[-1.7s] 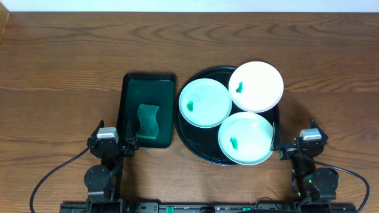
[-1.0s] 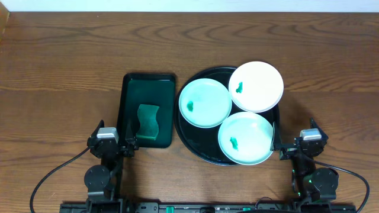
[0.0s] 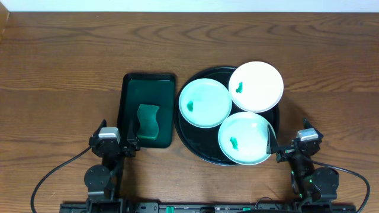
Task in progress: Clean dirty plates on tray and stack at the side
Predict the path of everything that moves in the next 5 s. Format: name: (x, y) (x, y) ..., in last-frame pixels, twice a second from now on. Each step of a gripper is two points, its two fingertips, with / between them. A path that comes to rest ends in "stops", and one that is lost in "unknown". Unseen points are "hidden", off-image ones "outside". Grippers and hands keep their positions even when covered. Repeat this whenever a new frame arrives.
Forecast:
robot's left gripper: (106, 121)/(131, 121) (116, 112)/(141, 117) (112, 94)/(138, 95) (119, 101)/(143, 100) (128, 108)/(138, 107) (131, 112)/(140, 111) (124, 112)/(148, 108) (130, 112)/(142, 110) (130, 119)/(138, 117) (125, 120)/(134, 118) (125, 120)/(134, 117)
robot's right gripper: (268, 126)/(301, 119) (273, 123)/(308, 116) (272, 102)/(304, 96) (253, 93)/(273, 93) (236, 97)/(250, 96) (227, 100)/(243, 98) (223, 102)/(245, 100) (230, 100)/(238, 100) stops

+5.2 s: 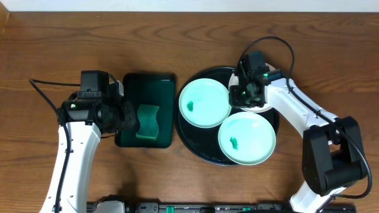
robot's left gripper: (125, 120)/(134, 117) (125, 120)/(134, 117) (125, 120)/(134, 117) (125, 120)/(133, 117) (125, 120)/(133, 117) (126, 119)/(133, 116) (136, 117)/(147, 115) (139, 119)/(149, 116) stops
robot's right gripper: (230, 102)/(237, 102) (228, 105)/(236, 106) (230, 106)/(236, 107) (231, 106)/(234, 107) (229, 107)/(231, 107) stops

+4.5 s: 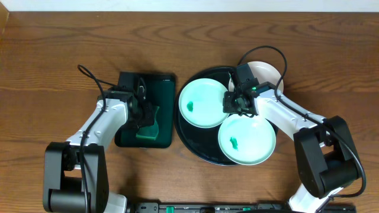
green sponge: (148, 122) (148, 122) (148, 122) (148, 122) (148, 122) (148, 122) (148, 122) (147, 122) (145, 116) (138, 104) (137, 102)
robot's left gripper: (141, 122)/(150, 120) (140, 121)/(150, 119) (143, 121)/(153, 119) (142, 119)/(152, 118) (143, 122)/(151, 120) (143, 122)/(152, 120) (144, 122)/(151, 120) (147, 121)/(148, 121) (143, 113)/(144, 113) (132, 95)/(134, 95) (134, 97)/(136, 97)

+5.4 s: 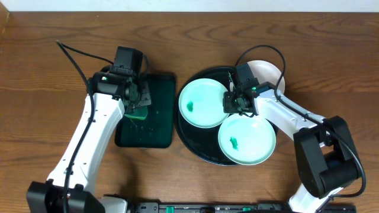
green sponge: (137, 103) (137, 101) (150, 97) (165, 93) (178, 92) (184, 98) (191, 104) stops
robot's left gripper: (135, 98)/(136, 98) (136, 98)/(137, 98) (147, 91)/(148, 91) (163, 86)/(164, 86) (179, 86)/(180, 86) (187, 95)/(189, 95) (189, 101)/(191, 100) (192, 101)/(193, 101) (193, 102)/(194, 102) (206, 104)/(207, 104) (198, 91)/(200, 91)

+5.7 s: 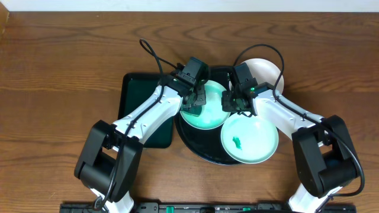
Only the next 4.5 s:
green sponge: (192, 102) (193, 104) (194, 105) (198, 99) (197, 97) (194, 102) (201, 105) (203, 105) (200, 105) (197, 105)
robot's left gripper: (193, 98)/(194, 97) (191, 100)/(192, 100) (194, 104)/(196, 104) (209, 106)/(210, 106) (195, 92)/(196, 91) (193, 100)/(195, 100) (207, 106)/(208, 106) (195, 92)/(197, 92) (191, 96)/(192, 95) (196, 101)/(198, 101)

